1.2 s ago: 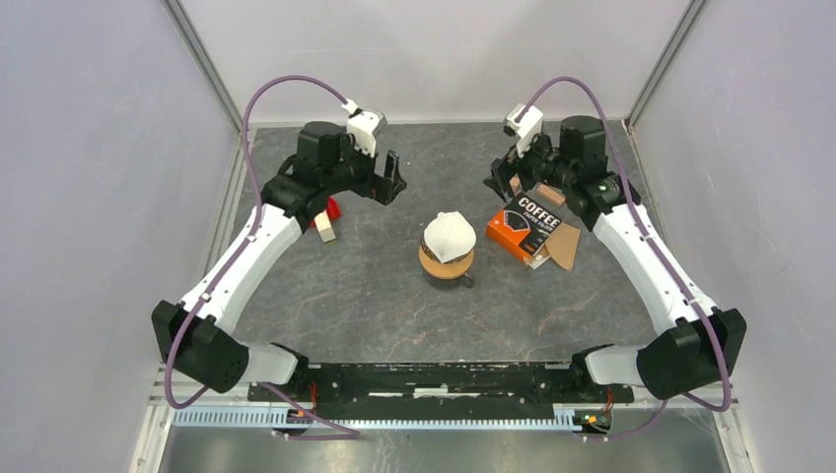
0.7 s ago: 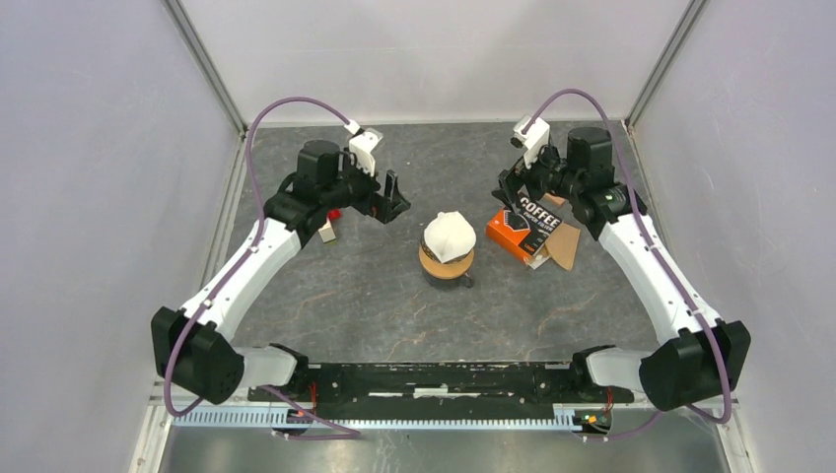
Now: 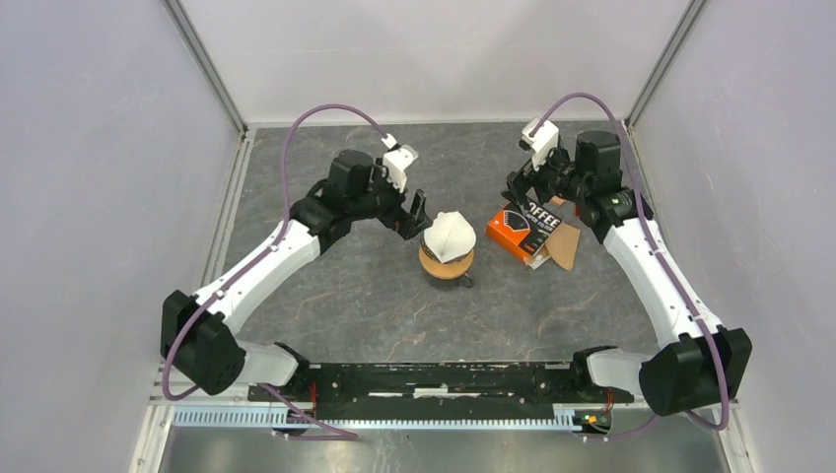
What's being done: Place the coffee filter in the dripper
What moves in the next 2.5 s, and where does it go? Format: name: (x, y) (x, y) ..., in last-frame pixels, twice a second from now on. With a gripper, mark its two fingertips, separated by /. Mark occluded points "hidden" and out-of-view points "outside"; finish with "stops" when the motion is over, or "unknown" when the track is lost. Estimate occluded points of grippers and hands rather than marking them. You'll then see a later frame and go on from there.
robot's left gripper: (406, 198)/(431, 220) (406, 203)/(432, 224) (405, 202)/(431, 224) (395, 184)/(423, 207) (322, 165)/(360, 176) (296, 185)/(336, 191)
robot's right gripper: (504, 191)/(530, 163) (504, 197)/(530, 169) (503, 197)/(529, 169) (509, 194)/(537, 168) (526, 181)/(560, 159) (530, 186)/(567, 165)

